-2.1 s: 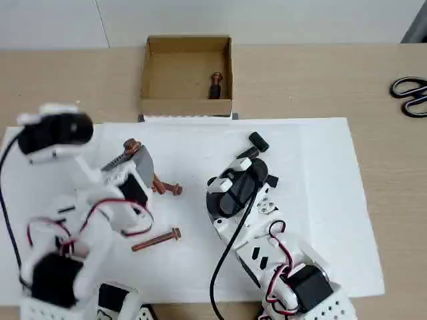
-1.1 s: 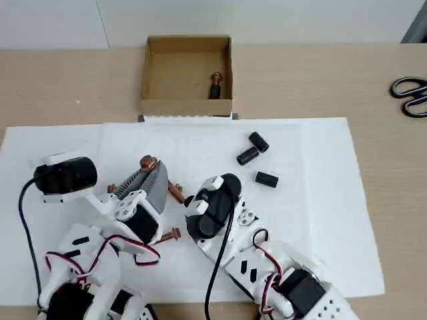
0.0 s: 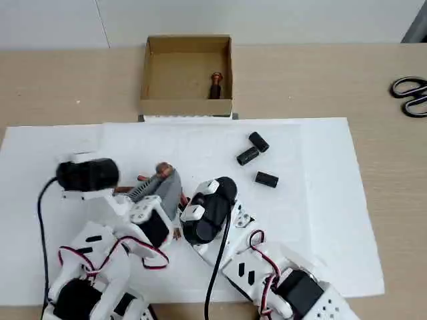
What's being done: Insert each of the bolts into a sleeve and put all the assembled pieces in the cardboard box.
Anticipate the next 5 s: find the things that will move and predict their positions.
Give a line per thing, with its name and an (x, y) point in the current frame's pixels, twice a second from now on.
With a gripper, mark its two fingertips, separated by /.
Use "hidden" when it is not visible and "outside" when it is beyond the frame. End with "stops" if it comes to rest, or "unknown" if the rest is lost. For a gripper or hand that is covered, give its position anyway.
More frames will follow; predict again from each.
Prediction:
copper bolt: (166, 177) (179, 200) (182, 203) (195, 194) (208, 186) hidden hidden (222, 73) (211, 61) (202, 69) (194, 84)
black sleeve: (186, 207) hidden hidden hidden hidden hidden hidden (223, 79) (211, 63) hidden hidden
left gripper: (161, 174)/(174, 169) (173, 199)/(186, 201) (175, 201)/(187, 204) (159, 191)/(171, 193) (143, 181)/(154, 182) (134, 182)/(143, 182) (134, 185)/(142, 185) stops
right gripper: (181, 212)/(192, 203) (181, 212)/(192, 203) (180, 212)/(191, 203) (192, 204)/(203, 196) (204, 196)/(215, 188) (227, 184)/(239, 178) (235, 153)/(248, 148) (221, 95)/(233, 91) (206, 68)/(218, 64) (198, 76)/(212, 72) (191, 90)/(207, 85)

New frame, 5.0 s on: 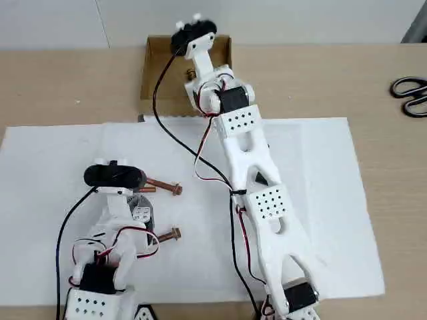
black sleeve: (267, 179) (267, 179) (267, 179) (267, 179) (267, 179) (267, 179) (265, 177) (263, 173) stops
right gripper: (191, 90)/(207, 85) (209, 88)/(225, 85) (216, 110)/(232, 115) (222, 131)/(242, 140) (229, 141)/(248, 153) (239, 145)/(255, 160) (242, 146)/(255, 161) (244, 148)/(253, 160) (249, 145)/(258, 156) (257, 141)/(268, 150) (265, 154)/(277, 161)

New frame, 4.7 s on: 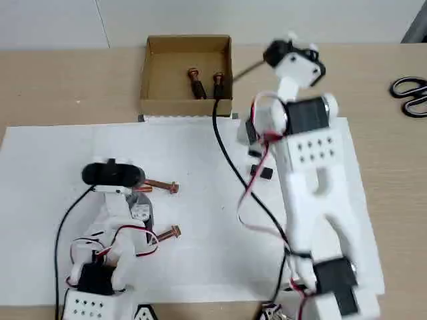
copper bolt: (157, 185) (157, 185) (157, 185) (157, 185) hidden (157, 185) (157, 185) (157, 185) hidden (157, 154) (148, 133)
copper bolt: (129, 190) (129, 190) (129, 190) (129, 190) hidden hidden hidden hidden (129, 199) hidden (129, 199)
black sleeve: hidden hidden hidden (294, 211) (290, 209) (289, 208) (289, 208) (288, 207) (286, 207) (276, 207) (254, 206)
left gripper: (133, 184)/(141, 183) (138, 176)/(145, 179) (144, 167)/(150, 174) (149, 159)/(155, 170) (153, 171)/(155, 190) (154, 175)/(154, 194) (154, 177)/(153, 190) (155, 178)/(155, 185) (160, 161)/(162, 168) (159, 143)/(167, 149) (141, 126)/(156, 127)
right gripper: (260, 139)/(272, 147) (269, 164)/(281, 170) (278, 189)/(291, 194) (286, 214)/(300, 217) (283, 213)/(297, 215) (282, 212)/(296, 214) (281, 212)/(295, 213) (281, 211)/(295, 213) (279, 211)/(293, 212) (270, 211)/(284, 210) (246, 211)/(261, 206)

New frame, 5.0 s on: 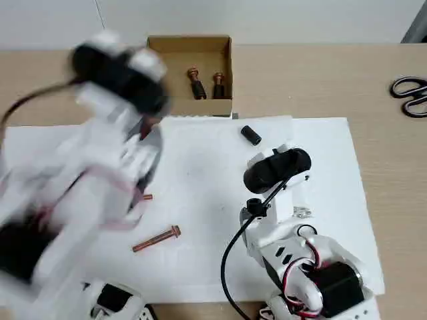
copper bolt: (148, 133) (97, 163) (130, 175) (158, 183) (164, 180) (166, 181) (168, 183) (169, 186) (172, 190) (177, 193) (178, 188)
black sleeve: (254, 206) (249, 195) hidden hidden hidden hidden hidden (174, 213) hidden hidden hidden
left gripper: (141, 126)/(156, 127) (81, 155)/(100, 149) (117, 168)/(134, 163) (148, 177)/(163, 173) (155, 174)/(171, 170) (157, 174)/(174, 170) (160, 177)/(176, 173) (161, 180)/(178, 178) (165, 185)/(181, 184) (170, 189)/(184, 191) (168, 183)/(188, 196)
right gripper: (246, 211)/(261, 206) (241, 201)/(256, 194) (212, 206)/(226, 198) (187, 211)/(199, 202) (177, 217)/(189, 208) (176, 217)/(188, 208) (173, 218)/(184, 208) (171, 218)/(182, 208) (173, 216)/(184, 207) (173, 215)/(185, 205) (177, 210)/(188, 201)

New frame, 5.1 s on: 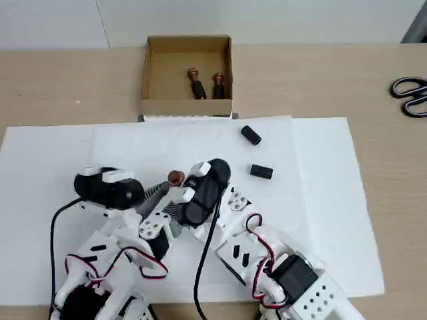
copper bolt: (197, 83) (197, 83) (197, 83) (197, 83) (197, 83) (197, 83) hidden hidden hidden (211, 84) (211, 84)
copper bolt: (178, 187) (183, 187) (188, 187) hidden (209, 81) (201, 62) (195, 75) hidden hidden (193, 84) (193, 84)
black sleeve: (197, 89) (197, 89) (197, 89) (197, 89) (197, 89) (197, 89) hidden hidden hidden (211, 84) (211, 84)
black sleeve: hidden hidden hidden hidden (209, 87) hidden hidden hidden hidden (193, 88) (193, 88)
left gripper: (167, 182)/(189, 197) (161, 181)/(175, 190) (154, 181)/(162, 183) (124, 177)/(131, 178) (121, 180)/(128, 179) (124, 181)/(131, 181) stops
right gripper: (177, 209)/(189, 199) (182, 206)/(193, 197) (186, 203)/(197, 194) (213, 175)/(225, 168) (206, 107)/(219, 101) (196, 71)/(209, 66) (190, 82)/(204, 77) (193, 75)/(210, 70) (208, 87)/(226, 83) (223, 111)/(240, 106) (233, 134)/(251, 125)

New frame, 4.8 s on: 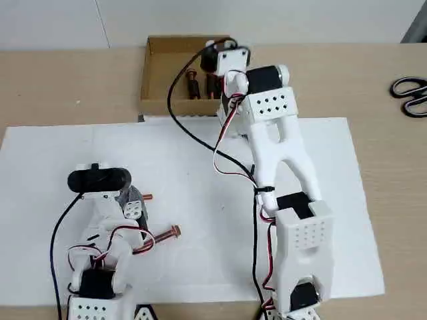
left gripper: (124, 181)/(131, 181) (124, 181)/(131, 181) (124, 181)/(131, 181) (124, 181)/(131, 181) (124, 181)/(131, 181) (122, 180)/(130, 180) (118, 176)/(125, 179) (113, 172)/(121, 177) (118, 180)/(126, 191) (138, 204)/(147, 227) (148, 214)/(157, 237)
right gripper: (230, 131)/(248, 123) (238, 137)/(255, 127) (245, 141)/(260, 131) (246, 139)/(257, 131) (247, 136)/(258, 128) (259, 141)/(271, 135) (283, 169)/(295, 165) (307, 198)/(320, 195) (321, 216)/(335, 215) (322, 220)/(335, 219) (322, 220)/(335, 220)

